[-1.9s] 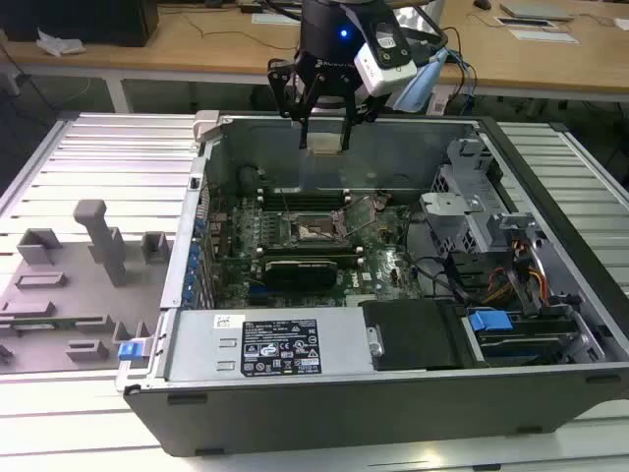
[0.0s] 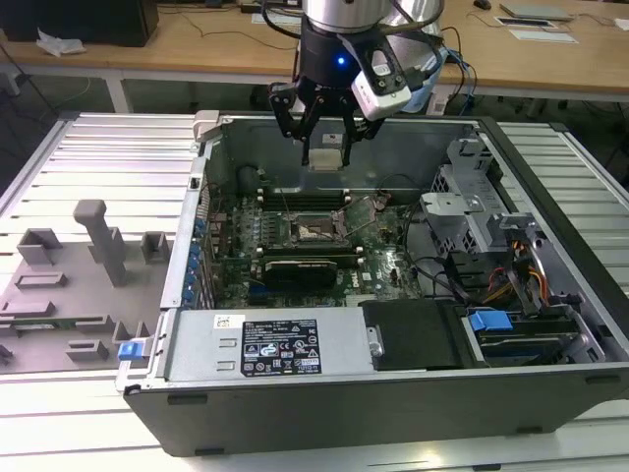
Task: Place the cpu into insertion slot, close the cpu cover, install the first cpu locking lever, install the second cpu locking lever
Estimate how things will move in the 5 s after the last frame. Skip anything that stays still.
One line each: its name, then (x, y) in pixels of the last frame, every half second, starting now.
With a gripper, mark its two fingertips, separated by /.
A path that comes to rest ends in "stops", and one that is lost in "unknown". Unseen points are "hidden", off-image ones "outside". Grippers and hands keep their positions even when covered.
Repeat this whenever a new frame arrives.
silver square CPU: (325, 159) (325, 166) (324, 172) (324, 178) (323, 183) (323, 185) (323, 186) (323, 188) (323, 192) (323, 196) (324, 199)
gripper: (342, 164)/(309, 164) (340, 176)/(308, 175) (340, 183)/(308, 181) (341, 186)/(309, 182) (342, 188)/(311, 183) (342, 191)/(312, 183) (343, 194)/(314, 184) (343, 197)/(317, 184) (343, 201)/(320, 185) (341, 207)/(323, 189) (340, 212)/(325, 193)

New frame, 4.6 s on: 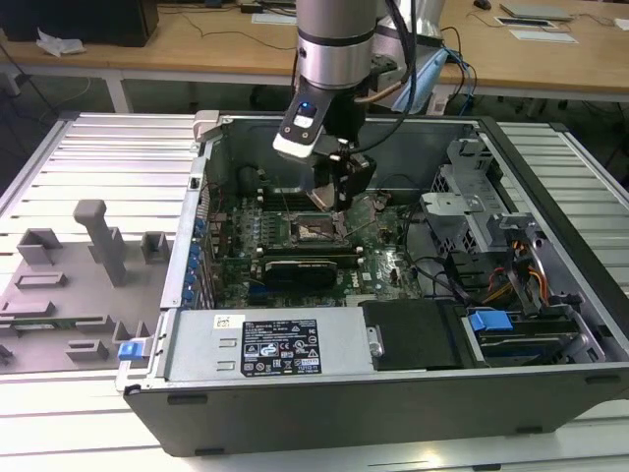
silver square CPU: (323, 197) (324, 200) (325, 203) (325, 207) (325, 209) (325, 211) (324, 211) (323, 212) (321, 214) stops
gripper: (341, 209)/(323, 190) (340, 213)/(325, 193) (338, 216)/(327, 196) (336, 221)/(328, 200) (334, 224)/(330, 203) (333, 225)/(330, 204) (332, 224)/(327, 204) (330, 225)/(326, 205) (326, 227)/(323, 207) stops

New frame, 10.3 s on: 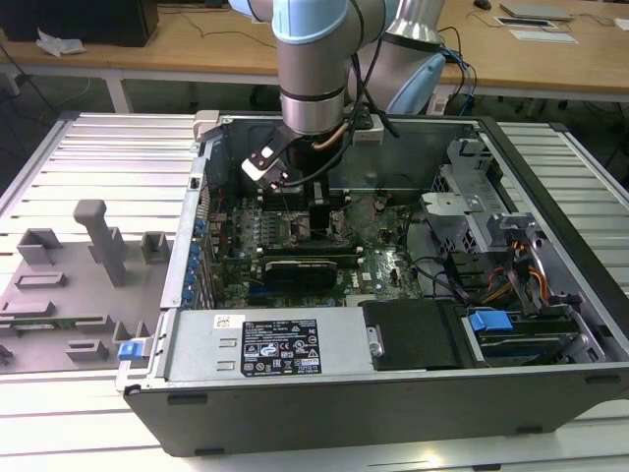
gripper: (319, 240)/(316, 217) (319, 238)/(316, 215) (318, 233)/(317, 222) (317, 228)/(317, 227) (317, 227)/(317, 227) (316, 228)/(316, 228) (316, 227)/(316, 227) (316, 229)/(316, 228) (316, 227)/(316, 227) (316, 226)/(316, 225) (317, 219)/(317, 218)

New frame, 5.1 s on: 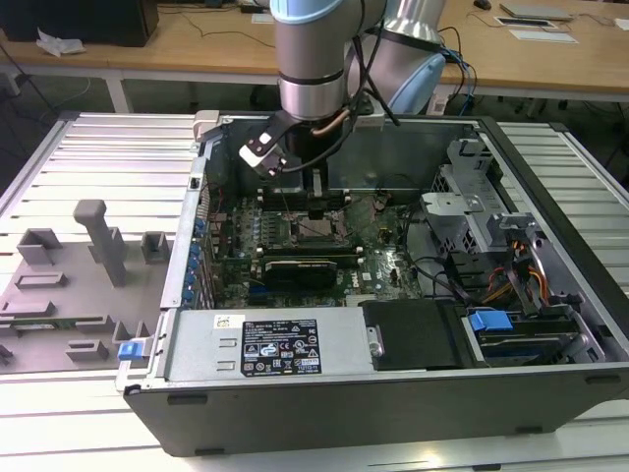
gripper: (317, 217)/(317, 217) (318, 204)/(318, 204) (319, 201)/(319, 200) (319, 201)/(319, 200) (321, 201)/(321, 200) (323, 201)/(323, 200) (327, 201)/(327, 200) (332, 201)/(332, 200) (339, 201)/(339, 200) (355, 201)/(354, 201) (368, 202)/(368, 202)

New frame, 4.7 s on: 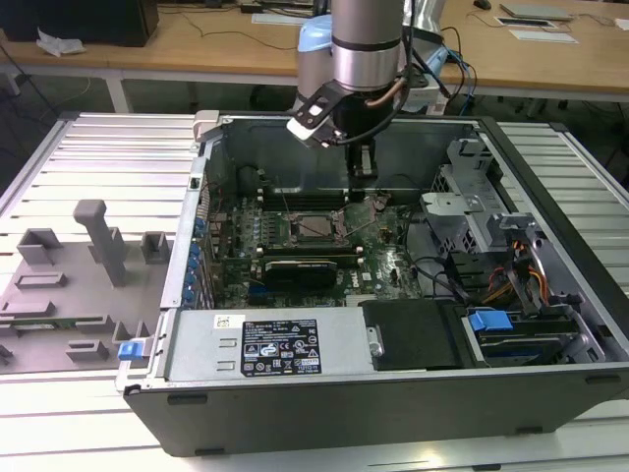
gripper: (359, 202)/(359, 201) (373, 202)/(373, 202) (383, 202)/(383, 202) (387, 201)/(387, 201) (385, 201)/(385, 200) (385, 202)/(385, 202) (384, 207)/(384, 206) (384, 211)/(384, 210) (383, 211)/(383, 211) (375, 210)/(375, 210) (373, 210)/(373, 209)

